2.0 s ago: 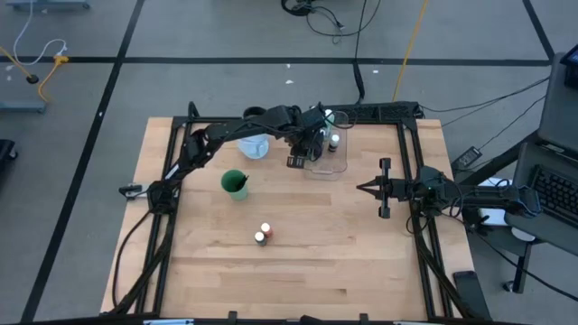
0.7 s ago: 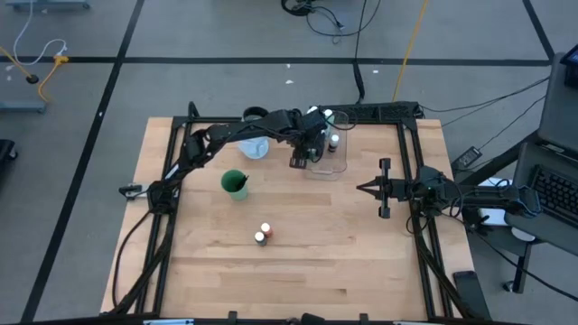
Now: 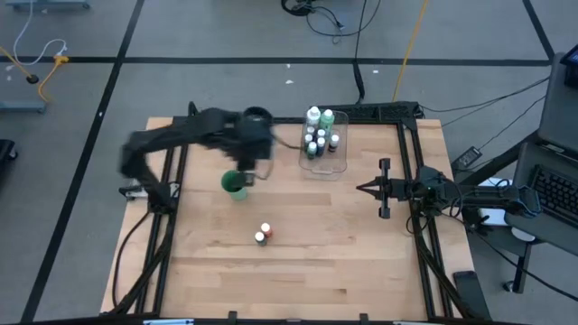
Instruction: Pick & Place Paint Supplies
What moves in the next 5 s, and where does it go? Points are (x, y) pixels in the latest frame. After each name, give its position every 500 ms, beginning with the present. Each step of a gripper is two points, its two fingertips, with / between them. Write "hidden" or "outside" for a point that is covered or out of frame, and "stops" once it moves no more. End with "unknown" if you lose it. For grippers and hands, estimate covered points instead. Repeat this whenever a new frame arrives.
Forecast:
robot's left gripper: (258, 155)/(258, 162) (236, 153)/(236, 154) (239, 151)/(240, 151) (239, 163)/(239, 163) (239, 166)/(239, 167) stops
robot's right gripper: (357, 188)/(357, 188) (357, 189)/(357, 189) (357, 189)/(357, 189) (357, 190)/(357, 190) (351, 177)/(351, 177) (299, 199)/(299, 196) (264, 226)/(260, 218) (271, 234)/(262, 217) (267, 233)/(259, 216) stops

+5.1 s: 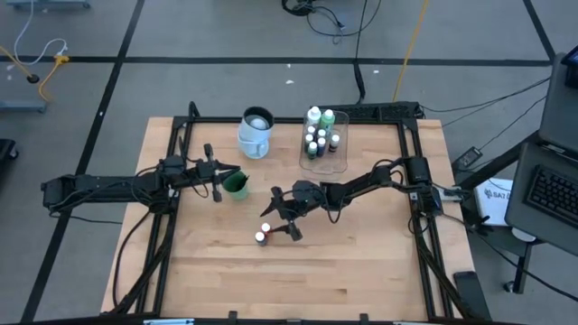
red paint bottle with white cap: (266, 230) (266, 230) (266, 230) (271, 224) (298, 193) (333, 158) (334, 149) (331, 150) stops
robot's right gripper: (265, 232)/(260, 216) (267, 233)/(261, 221) (266, 231)/(262, 223) (266, 228)/(263, 222) (297, 198)/(295, 190) (335, 157)/(336, 150) (334, 145)/(337, 140) (328, 146)/(331, 141) (328, 147)/(331, 141) (327, 144)/(332, 136) (340, 145)/(344, 135)

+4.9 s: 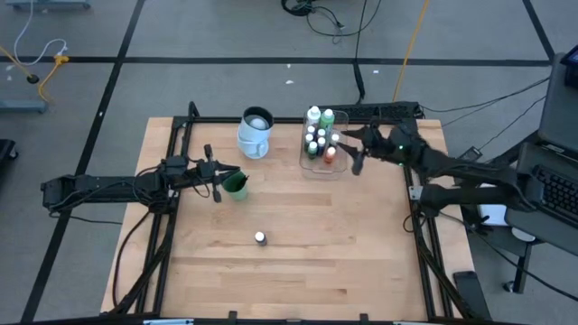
robot's left gripper: (240, 167)/(241, 169) (240, 168)/(241, 169) (240, 166)/(240, 167) (239, 162)/(239, 163) (257, 157)/(257, 159) (294, 213)/(293, 215) (284, 221)/(283, 226) (271, 223)/(269, 240) (264, 229)/(260, 247) (261, 228)/(257, 244) (260, 230)/(259, 239)
robot's right gripper: (336, 139)/(341, 130) (372, 152)/(372, 152) (375, 169)/(375, 169) (367, 171)/(367, 171) stops

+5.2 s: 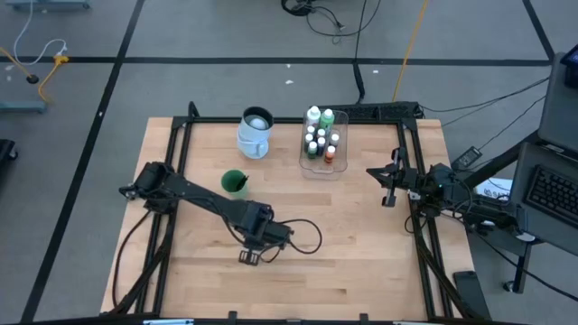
black paint bottle with white cap: hidden (260, 197) (253, 191) (280, 173) hidden hidden hidden hidden hidden hidden hidden
robot's left gripper: (259, 234)/(257, 240) (264, 210)/(262, 217) (236, 184)/(235, 191) (268, 171)/(268, 178) (309, 148)/(311, 154) (317, 149)/(318, 154) (308, 148)/(309, 153) (310, 152)/(311, 157) (312, 148)/(314, 159) (313, 146)/(315, 158) (267, 145)/(267, 146)

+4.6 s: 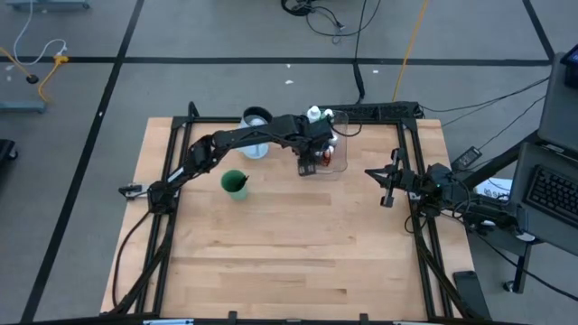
robot's left gripper: (310, 147)/(311, 159) (258, 145)/(258, 146) (236, 161)/(237, 161) (227, 181)/(227, 181) (225, 187)/(225, 187) (227, 185)/(227, 185) stops

